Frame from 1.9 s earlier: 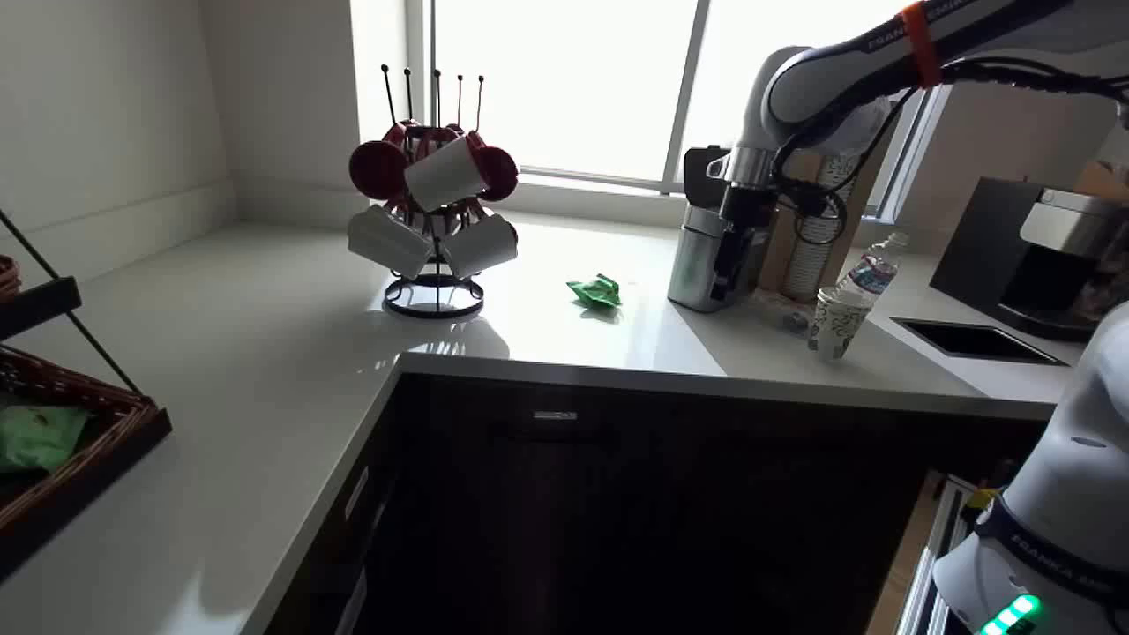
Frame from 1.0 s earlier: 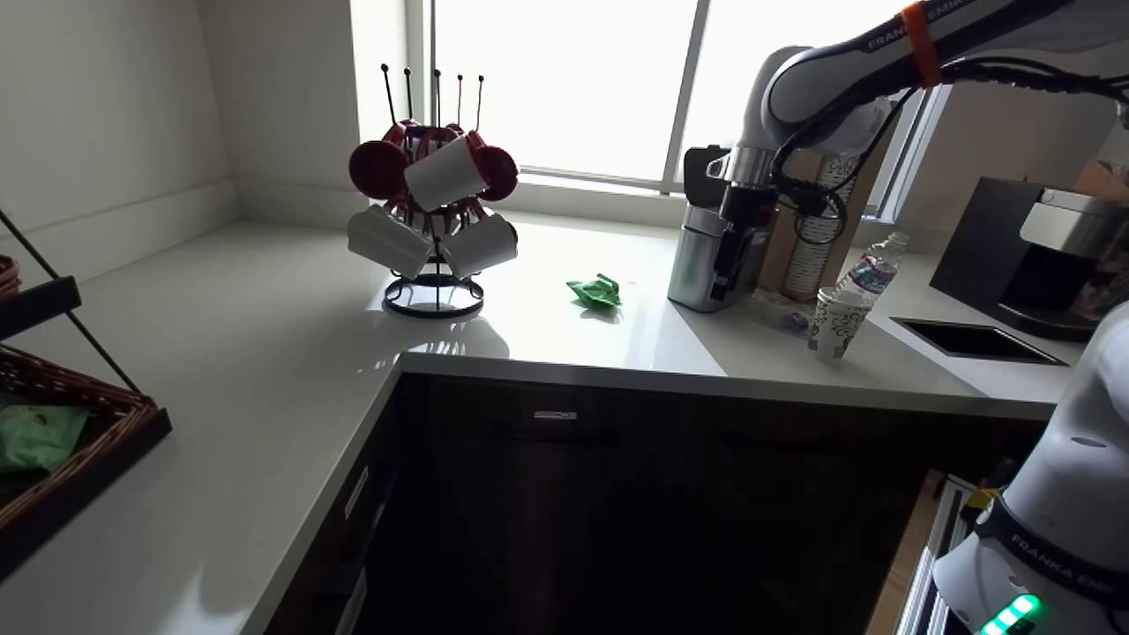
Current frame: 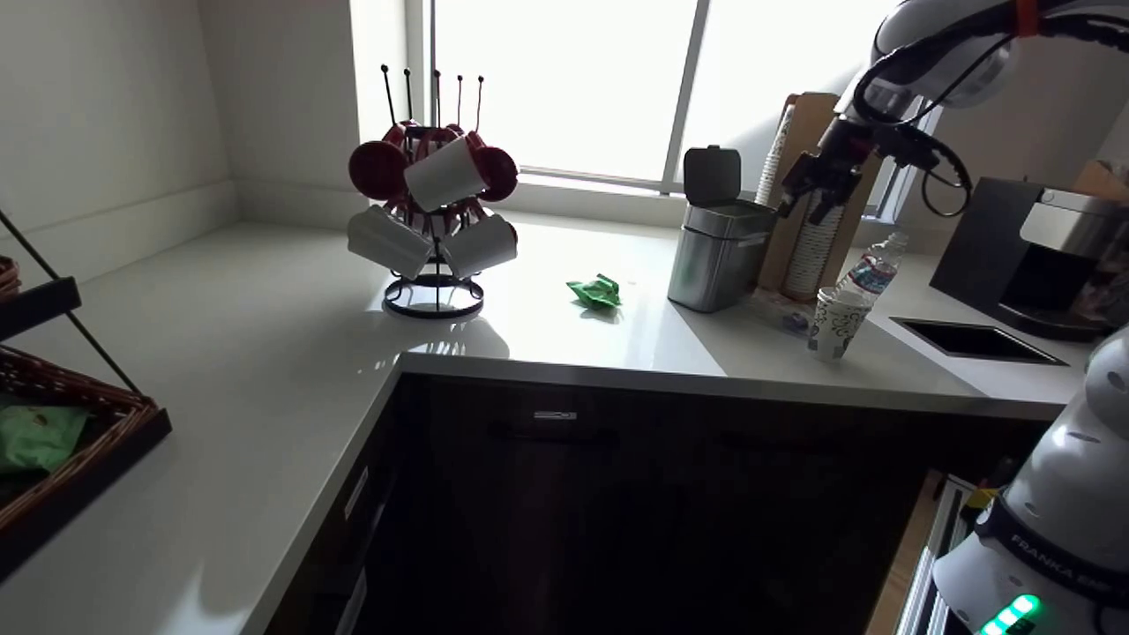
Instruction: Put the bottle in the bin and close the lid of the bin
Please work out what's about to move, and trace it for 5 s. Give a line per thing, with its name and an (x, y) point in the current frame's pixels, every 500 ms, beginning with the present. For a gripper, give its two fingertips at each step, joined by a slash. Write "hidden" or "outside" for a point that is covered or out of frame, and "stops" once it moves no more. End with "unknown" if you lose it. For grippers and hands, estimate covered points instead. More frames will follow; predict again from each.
gripper: (813, 224)/(784, 218) (850, 207)/(813, 196) (853, 210)/(816, 198) (866, 243)/(828, 226) (864, 267)/(829, 255) (864, 286)/(841, 281) (862, 293)/(848, 292) (863, 293)/(850, 293) (854, 294)/(844, 294) (839, 293)/(830, 293) (824, 290)/(823, 290)

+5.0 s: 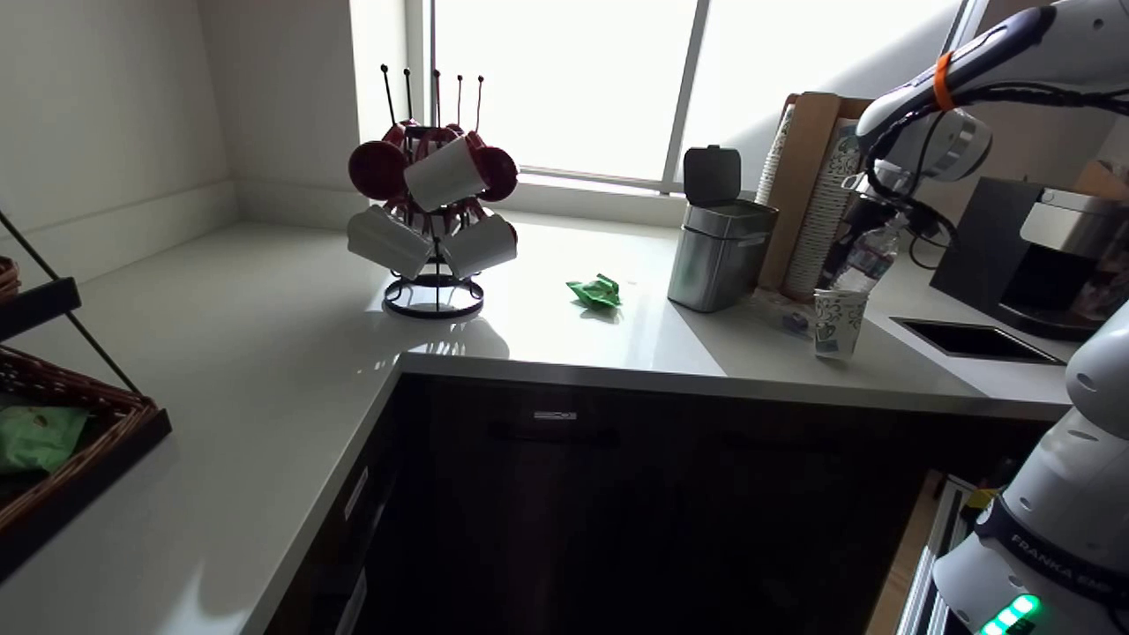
clear plastic water bottle: (866, 265) (866, 263) (869, 265) (873, 274) stops
gripper: (824, 290)/(823, 290) (821, 289)/(821, 289) (824, 289)/(822, 289) (839, 285)/(836, 290) (842, 270)/(838, 278) (862, 250)/(851, 250) (897, 215)/(885, 210) (918, 218)/(907, 217) (920, 235)/(910, 236) (913, 250)/(909, 250) (913, 246)/(910, 247)

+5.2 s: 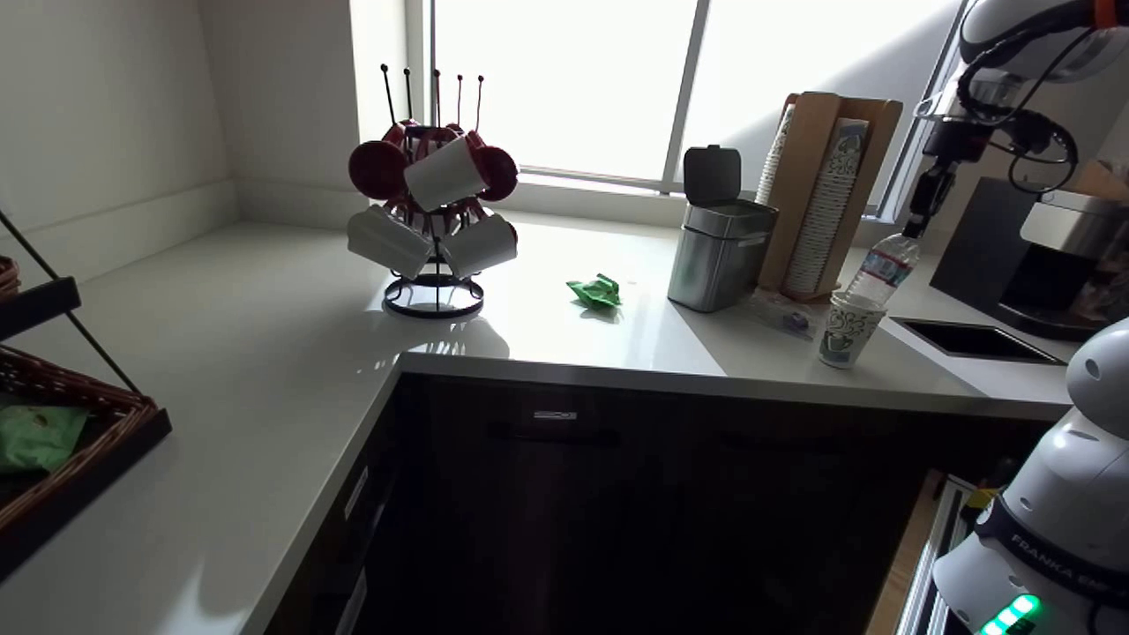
clear plastic water bottle: (877, 279) (880, 246) (852, 217) (821, 189) (787, 176) (752, 175) hidden hidden hidden hidden hidden
gripper: (915, 238)/(911, 238) (922, 202)/(918, 203) (921, 180)/(916, 180) (887, 154)/(879, 155) (821, 138)/(813, 137) (789, 141)/(779, 140) (789, 134)/(765, 132) (770, 132)/(741, 126) (740, 130)/(711, 127) (723, 142)/(695, 140) (724, 146)/(699, 146)

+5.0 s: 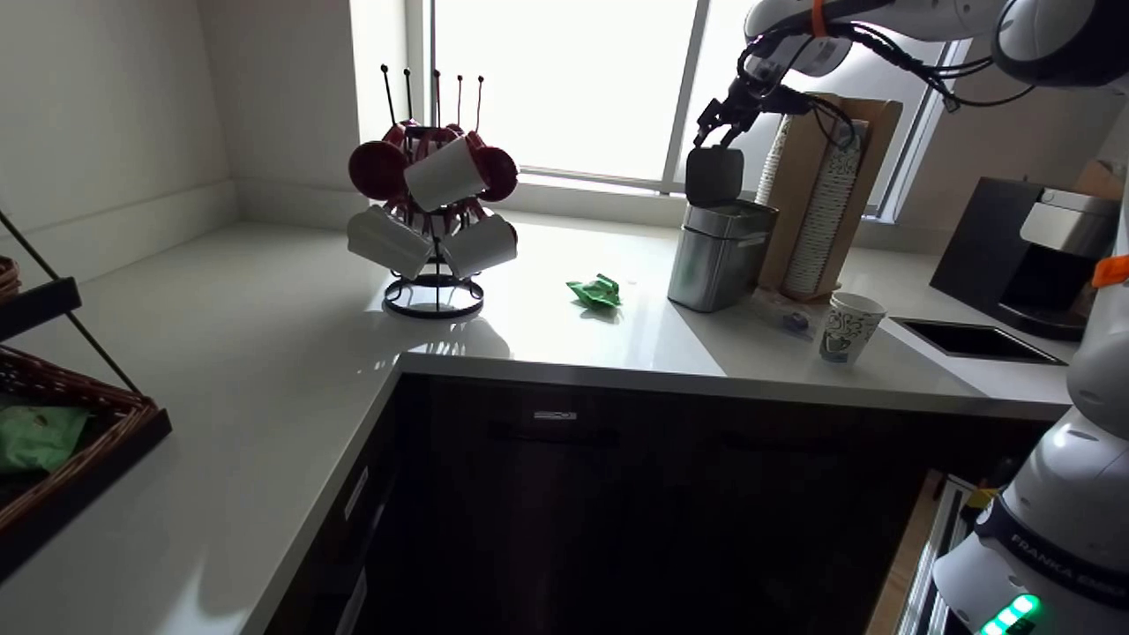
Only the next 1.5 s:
hinged lid of the steel bin: (714, 175) (731, 195) (732, 206) (732, 206)
gripper: (724, 146)/(699, 146) (735, 166)/(714, 165) (742, 166)/(722, 165) (771, 164)/(752, 165)

